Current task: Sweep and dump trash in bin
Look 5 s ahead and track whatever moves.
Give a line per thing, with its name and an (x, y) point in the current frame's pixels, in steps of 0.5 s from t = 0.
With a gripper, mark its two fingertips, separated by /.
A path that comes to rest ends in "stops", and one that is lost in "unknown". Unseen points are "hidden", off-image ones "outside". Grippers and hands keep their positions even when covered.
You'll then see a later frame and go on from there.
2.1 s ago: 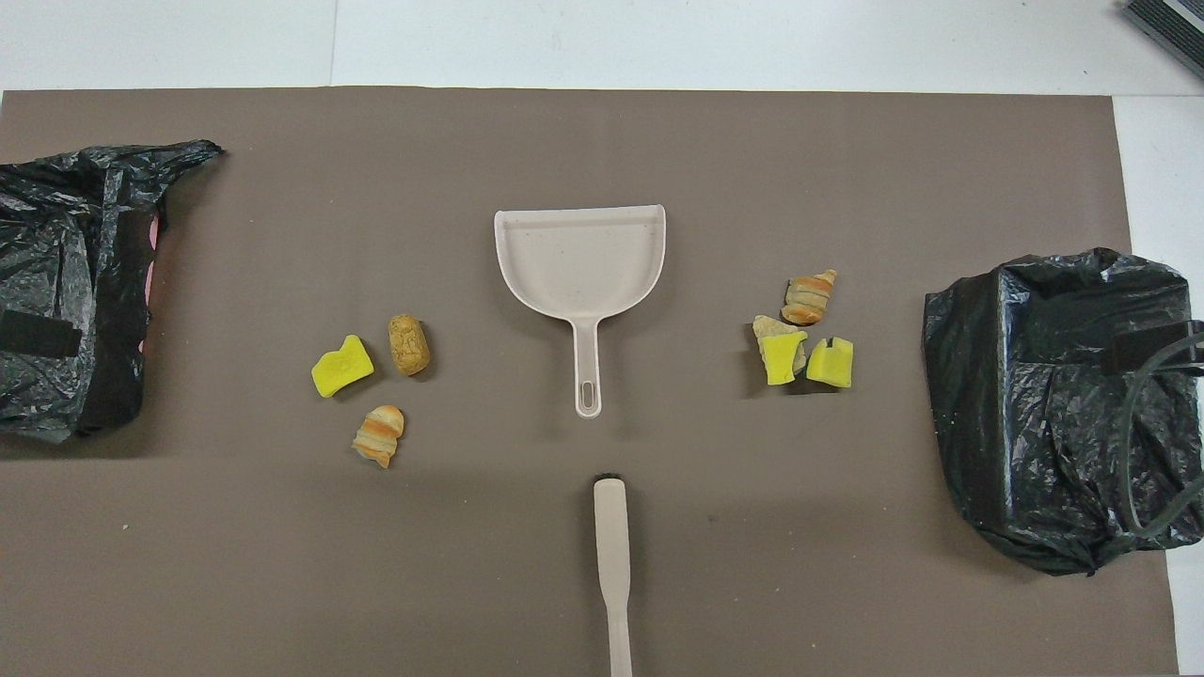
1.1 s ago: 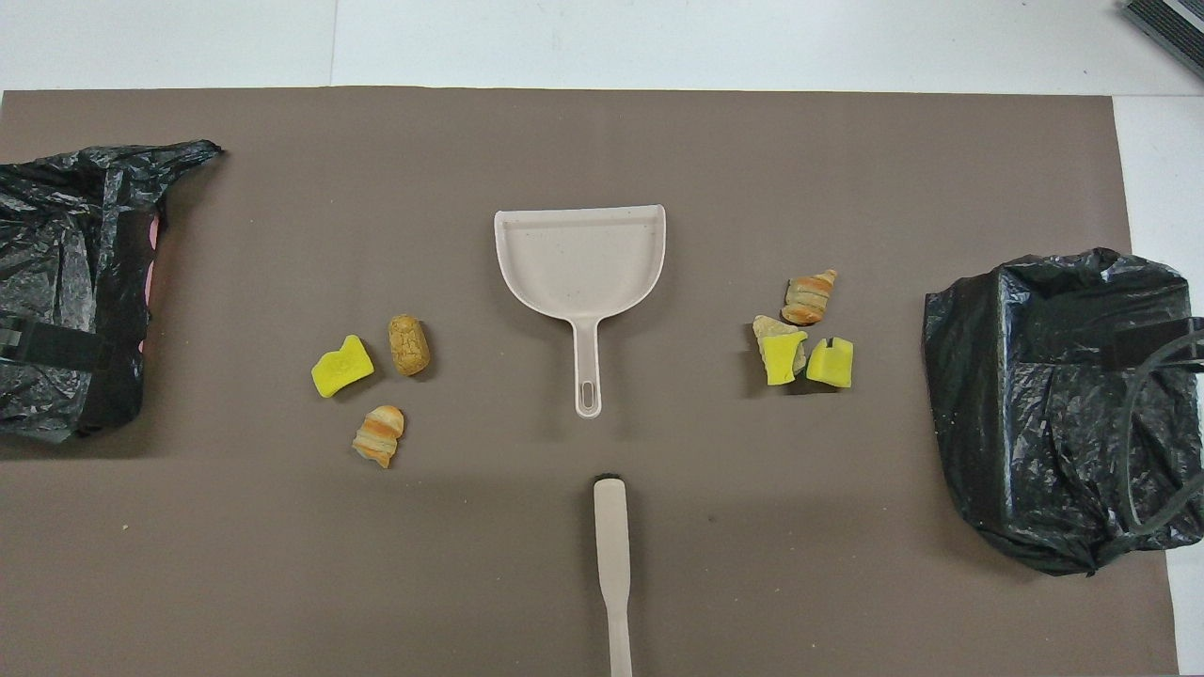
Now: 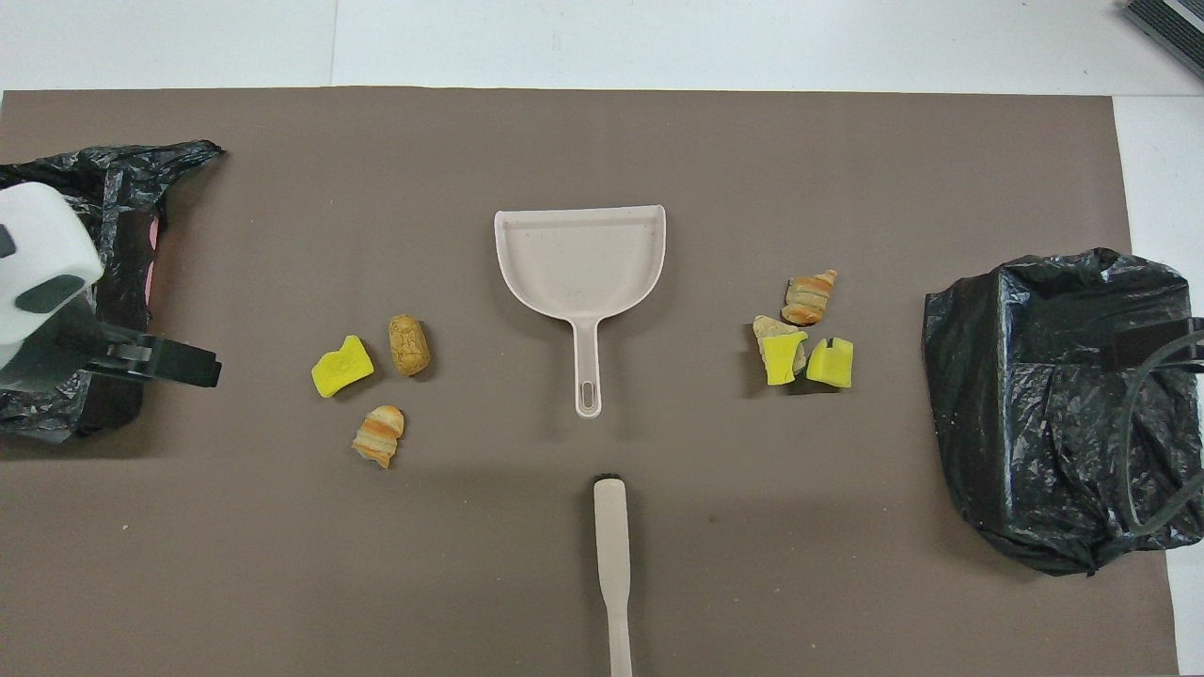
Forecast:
robot's left gripper: (205, 373)/(108, 359) (360, 386)/(267, 382) (419, 414)/(328, 416) (431, 423)/(342, 430) (430, 427)/(341, 433) (463, 459)/(375, 461) (567, 542)/(482, 544) (625, 601)/(548, 600) (657, 649)/(584, 644) (657, 647)/(588, 643) (639, 640)/(614, 640)

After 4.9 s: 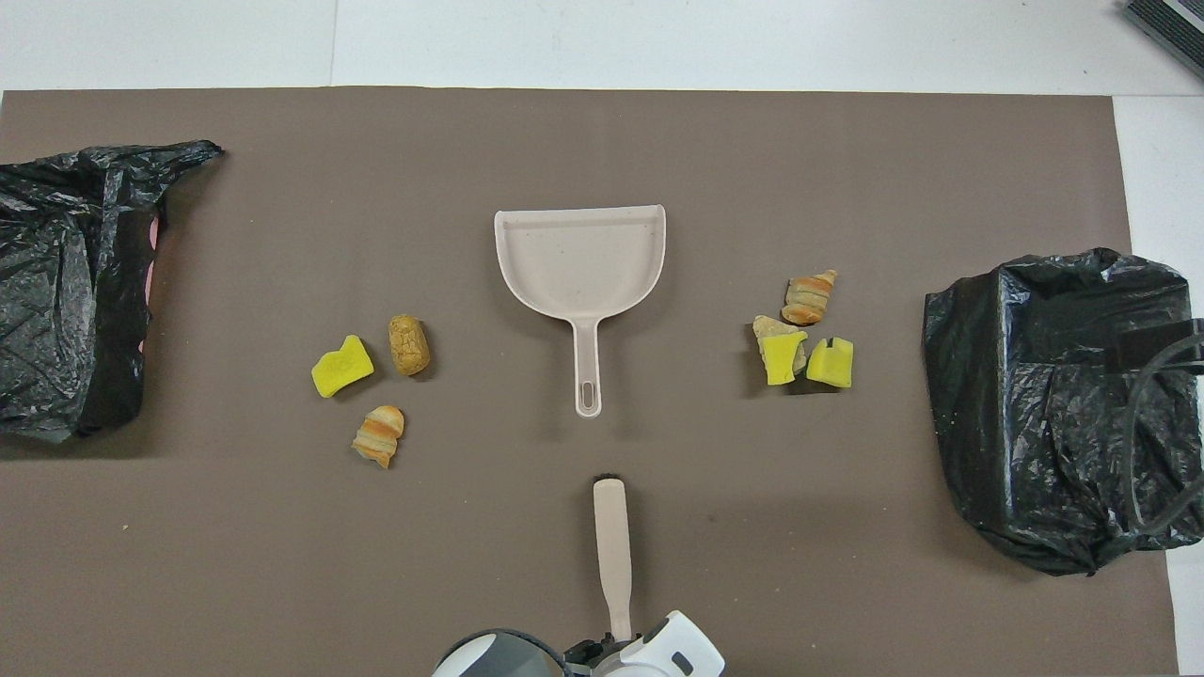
beige dustpan: (581, 292) (581, 292) (581, 292) (581, 292) (581, 292) (581, 292) (581, 292) (581, 292) (580, 291) (578, 284) (609, 270)
beige hand brush: (615, 583) (576, 555) (495, 506) (403, 414) (314, 361) (269, 342) (315, 349) (319, 337) (284, 354) (328, 379) (295, 404)
yellow heart-like sponge piece: (342, 367) (342, 367) (342, 367) hidden (320, 350) (303, 348) (338, 345) (358, 339) (321, 351) (338, 348) (335, 350)
robot's left gripper: (644, 641)/(610, 640) (618, 639)/(598, 640) (535, 574)/(514, 580) (422, 443)/(401, 449) (331, 393)/(309, 396) (266, 377)/(244, 378) (337, 388)/(317, 390) (321, 368)/(300, 372) (297, 389)/(276, 394) (357, 421)/(337, 427) (305, 438)/(284, 444)
robot's right gripper: outside/(1114, 358) outside/(1114, 358) outside/(1114, 360) (1181, 350)/(1073, 362) (935, 332)/(842, 339) (729, 329)/(652, 322) (622, 352)/(551, 347) (621, 356)/(566, 352) (600, 362)/(575, 360) (608, 355)/(585, 361) (706, 318)/(691, 336)

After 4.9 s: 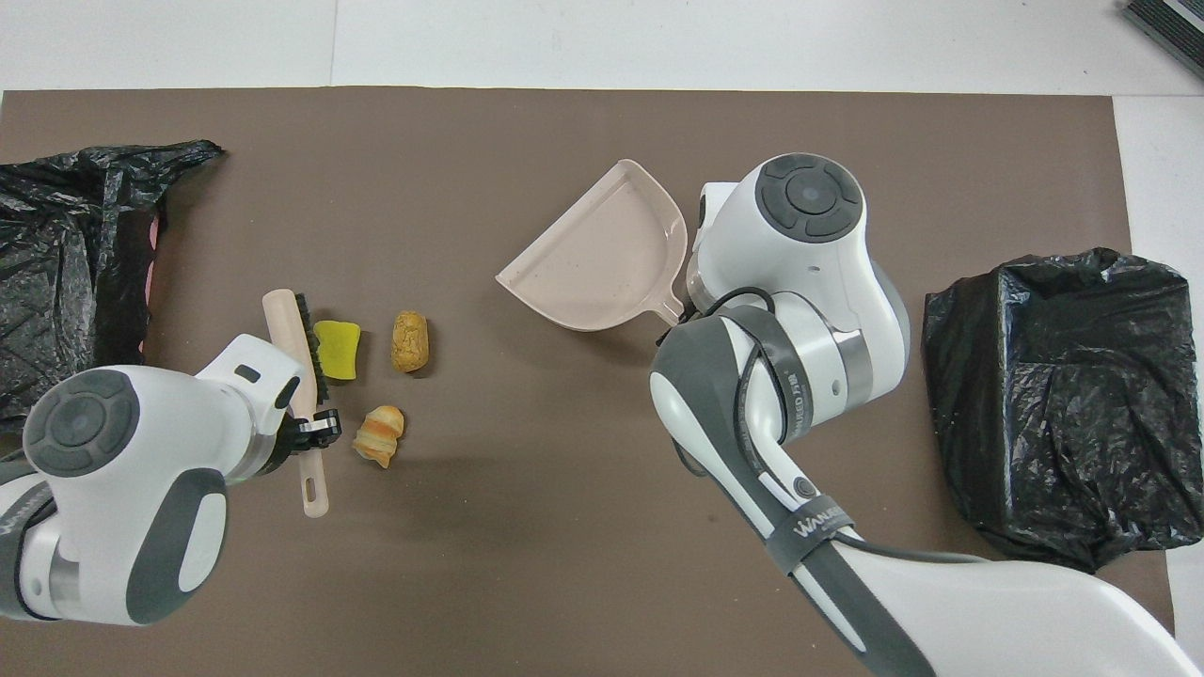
beige dustpan: (609, 261) (606, 318) (566, 359) (561, 367) (561, 367) (561, 367) (563, 373) (565, 379) (570, 377) (581, 366) (614, 338)
beige hand brush: (299, 402) (273, 410) (313, 410) (386, 423) (490, 456) (436, 466) (370, 502) (397, 504) (460, 481) (449, 460) (453, 459)
yellow heart-like sponge piece: (335, 350) (335, 350) (352, 352) (430, 361) (537, 386) (554, 384) (557, 391) (561, 395) (565, 394) (575, 383) (607, 357)
brown oval nugget: (408, 340) (408, 340) (409, 340) (465, 350) (548, 333) (559, 328) (557, 333) (557, 338) (562, 335) (573, 325) (610, 297)
striped croissant piece: (378, 436) (378, 436) (378, 436) (397, 440) (395, 443) hidden (395, 444) (421, 440) (493, 427) (525, 416) (568, 388)
robot's left gripper: (317, 436)/(297, 442) (288, 444)/(267, 449) (324, 445)/(304, 447) (396, 459)/(377, 459) (506, 497)/(486, 495) (470, 496)/(450, 502) (390, 542)/(369, 553) (406, 535)/(385, 543) (514, 519)/(494, 523) (505, 487)/(485, 492) (468, 487)/(448, 494)
robot's right gripper: (699, 320)/(682, 337) (700, 338)/(691, 360) (657, 377)/(649, 400) (651, 387)/(643, 409) (652, 387)/(644, 409) (652, 386)/(644, 409) (656, 381)/(652, 405) (659, 386)/(655, 410) (665, 385)/(661, 408) (667, 385)/(663, 408) (702, 356)/(695, 379)

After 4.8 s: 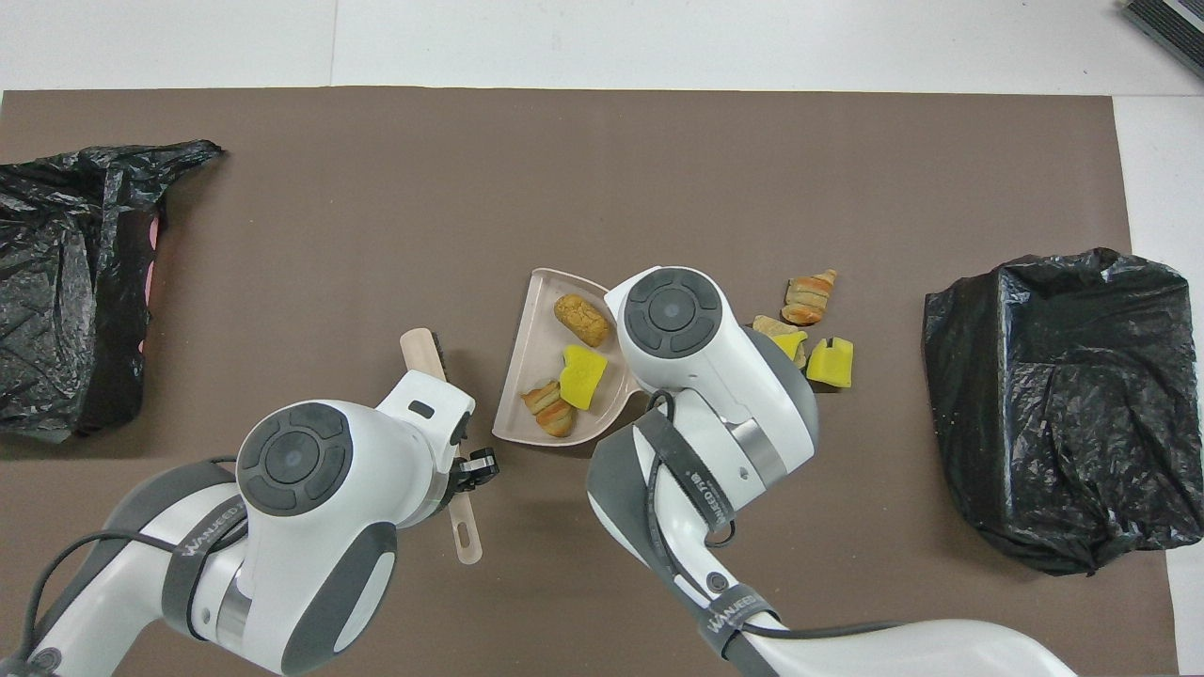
beige dustpan: (589, 359) (672, 288) (881, 310) (1084, 357) (1196, 401) (1190, 414) (1185, 416) (1177, 416) (1179, 416) (1163, 417) (1160, 424)
beige hand brush: (442, 446) (478, 491) (540, 555) stops
yellow heart-like sponge piece: (581, 376) (666, 312) (862, 337) (1061, 378) (1194, 408) (1199, 410) (1191, 409) (1178, 413) (1165, 414) (1117, 426) (1087, 432)
brown oval nugget: (581, 318) (676, 248) (864, 260) (1052, 302) (1173, 345) (1168, 362) (1140, 368) (1048, 391) (1029, 410) stops
striped croissant piece: (547, 408) (617, 342) (809, 376) (1018, 423) (1166, 458) (1175, 464) (1157, 466) (1077, 477) (1061, 481) stops
robot's left gripper: (467, 478)/(446, 485) (502, 523)/(481, 529) (562, 597)/(542, 601) (564, 595)/(530, 603) (513, 488)/(441, 518) (383, 377)/(304, 407) (245, 336)/(152, 353) (145, 340)/(43, 351) (146, 340)/(44, 351) (153, 344)/(51, 354) (123, 335)/(22, 348)
robot's right gripper: (681, 373)/(675, 396) (785, 333)/(774, 357) (1007, 346)/(998, 376) outside outside outside outside outside outside outside outside

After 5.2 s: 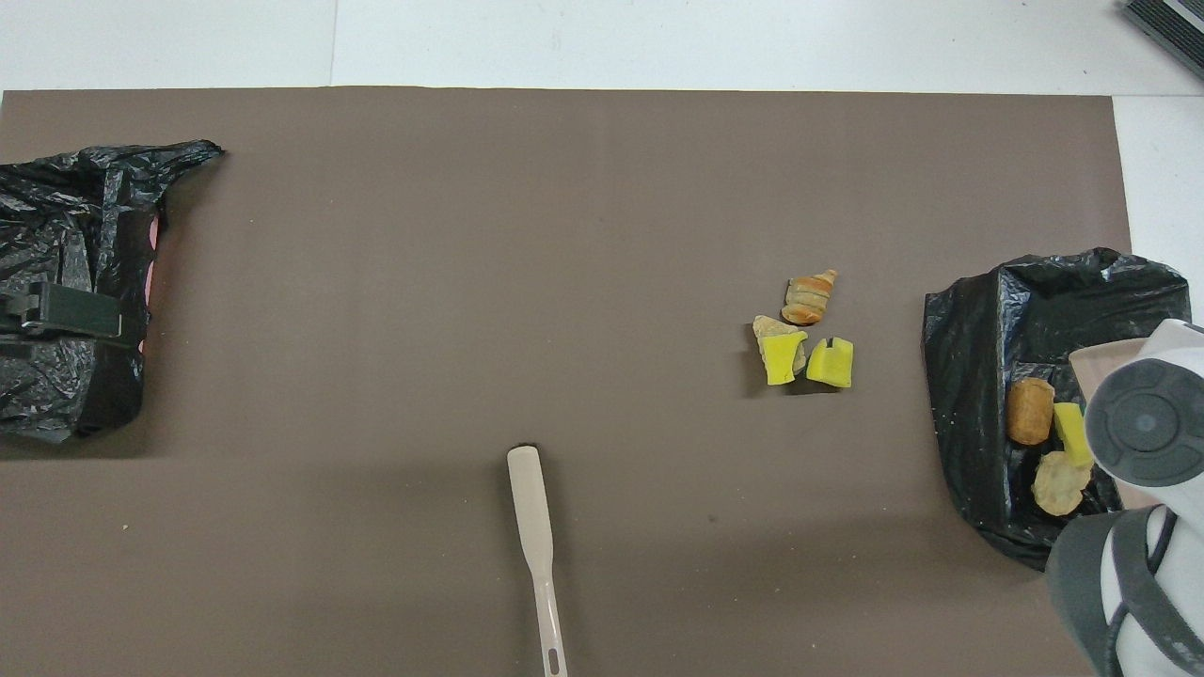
beige dustpan: (1163, 429) (1095, 455) (930, 392) (777, 338) (644, 276) (567, 266) (553, 272) stops
yellow heart-like sponge piece: (1080, 433) hidden hidden (1099, 399) stops
robot's left gripper: (119, 334)/(18, 348) (118, 333)/(17, 344) (106, 337)/(0, 334) (103, 336)/outside (117, 350)/(10, 347) (120, 357)/(13, 354) (105, 356)/outside stops
robot's right gripper: outside outside (1059, 483)/(1033, 506) (845, 444)/(813, 452) (678, 345)/(650, 347) (570, 350)/(545, 351) (568, 343)/(543, 344) (594, 354)/(515, 363) (616, 437)/(533, 459) (604, 533)/(529, 557) (588, 575)/(518, 600)

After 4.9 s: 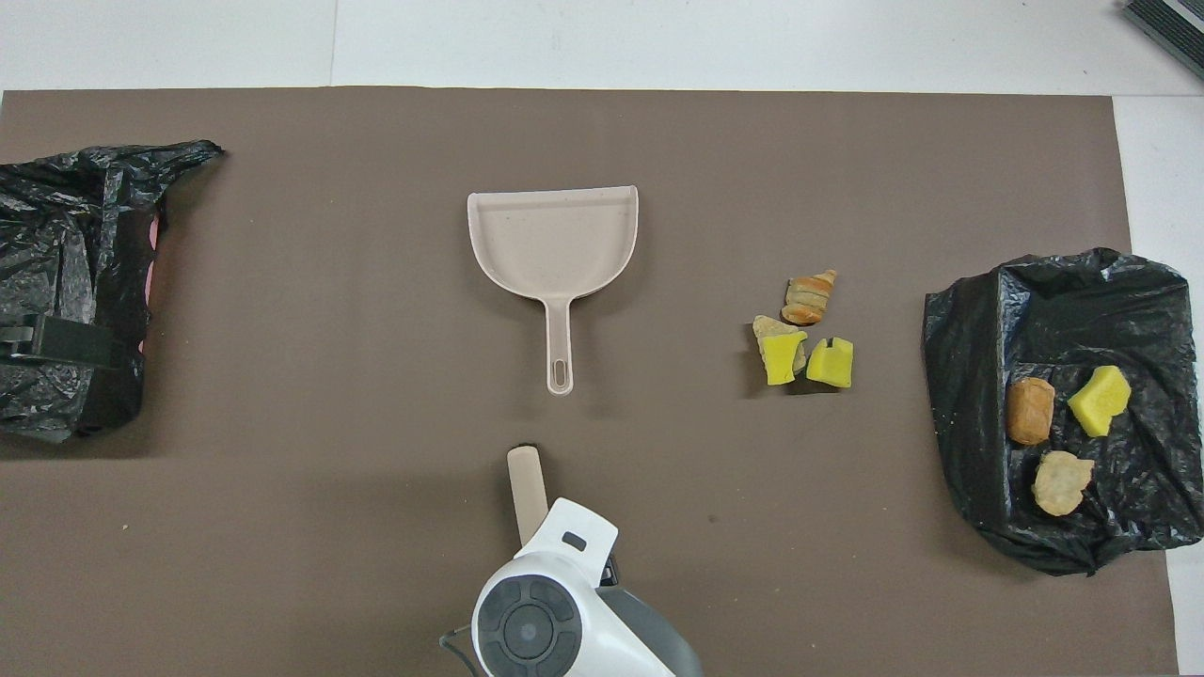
beige hand brush: (538, 559) (538, 559) (538, 558) (546, 556) (607, 542) (766, 479) (896, 416) (892, 392) (851, 393) (890, 390) (929, 401)
yellow notched sponge piece: (830, 363) (830, 363) (830, 363) (830, 363) (830, 363) (830, 363) (830, 363) (830, 363) (813, 373) (805, 381) (805, 382)
robot's left gripper: (105, 356)/outside (105, 356)/outside (105, 356)/outside (105, 356)/outside (105, 356)/outside (105, 356)/outside (110, 355)/(2, 353) (295, 324)/(199, 313) (466, 320)/(388, 311) (572, 337)/(501, 334) (578, 339)/(536, 337)
robot's right gripper: (588, 569)/(517, 594) (582, 593)/(512, 618) (570, 597)/(526, 613) (566, 596)/(547, 603) (630, 595)/(609, 601) (792, 556)/(768, 562) (923, 456)/(899, 458) (915, 422)/(893, 424) (870, 426)/(850, 429) (915, 427)/(890, 430) (964, 443)/(938, 446)

